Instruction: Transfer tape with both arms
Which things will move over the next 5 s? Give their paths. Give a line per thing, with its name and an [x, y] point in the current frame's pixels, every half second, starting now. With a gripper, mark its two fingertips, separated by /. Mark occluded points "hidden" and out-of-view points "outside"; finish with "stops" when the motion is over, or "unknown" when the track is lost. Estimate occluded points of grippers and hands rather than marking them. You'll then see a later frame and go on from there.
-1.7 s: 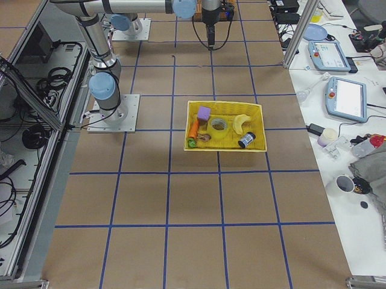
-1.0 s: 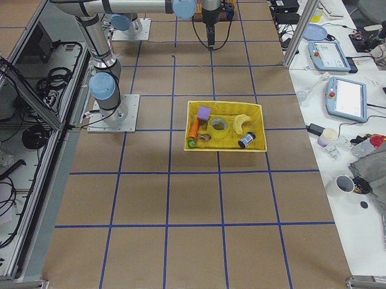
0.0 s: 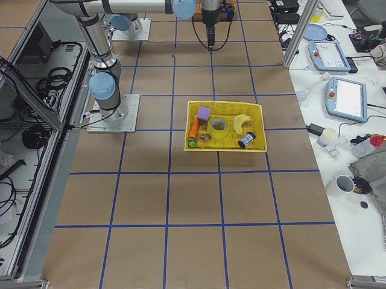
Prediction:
yellow tape roll: [218, 127] [218, 127] [218, 127] [218, 127] [218, 127] [218, 127] [218, 127] [219, 126] [230, 115] [228, 93] [222, 68]
right gripper: [211, 49]/[211, 47] [214, 56]/[214, 52] [216, 62]/[218, 57] [219, 68]/[221, 62] [224, 100]/[227, 94] [229, 131]/[232, 125] [225, 134]/[228, 128] [223, 134]/[226, 130] [234, 123]/[235, 120] [232, 100]/[233, 98] [226, 74]/[227, 72]

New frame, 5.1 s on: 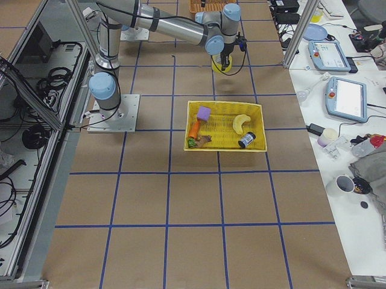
yellow tape roll: [221, 64] [215, 63] [208, 63] [201, 63] [201, 63] [201, 63] [201, 63] [201, 63] [201, 62] [202, 60] [204, 52]
left gripper: [203, 7]/[203, 5] [203, 7]/[203, 5] [203, 7]/[203, 5] [203, 7]/[203, 5] [202, 19]/[202, 17] [200, 32]/[200, 30] [198, 45]/[198, 42] [200, 55]/[200, 51] [202, 58]/[202, 55] [203, 57]/[203, 55] [205, 48]/[205, 47]
right gripper: [224, 69]/[226, 67] [219, 68]/[220, 66] [213, 68]/[214, 64] [207, 67]/[209, 63] [209, 61]/[211, 57] [212, 54]/[213, 51] [214, 48]/[215, 44] stops

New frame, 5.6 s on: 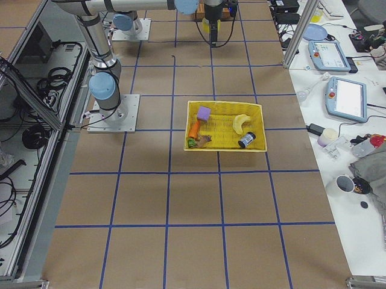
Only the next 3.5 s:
left gripper: [210, 22]/[210, 20] [210, 15]/[210, 13] [211, 7]/[211, 6] [211, 6]/[211, 4] [211, 6]/[211, 4] [208, 6]/[208, 4] [204, 7]/[204, 5] [203, 7]/[203, 5]

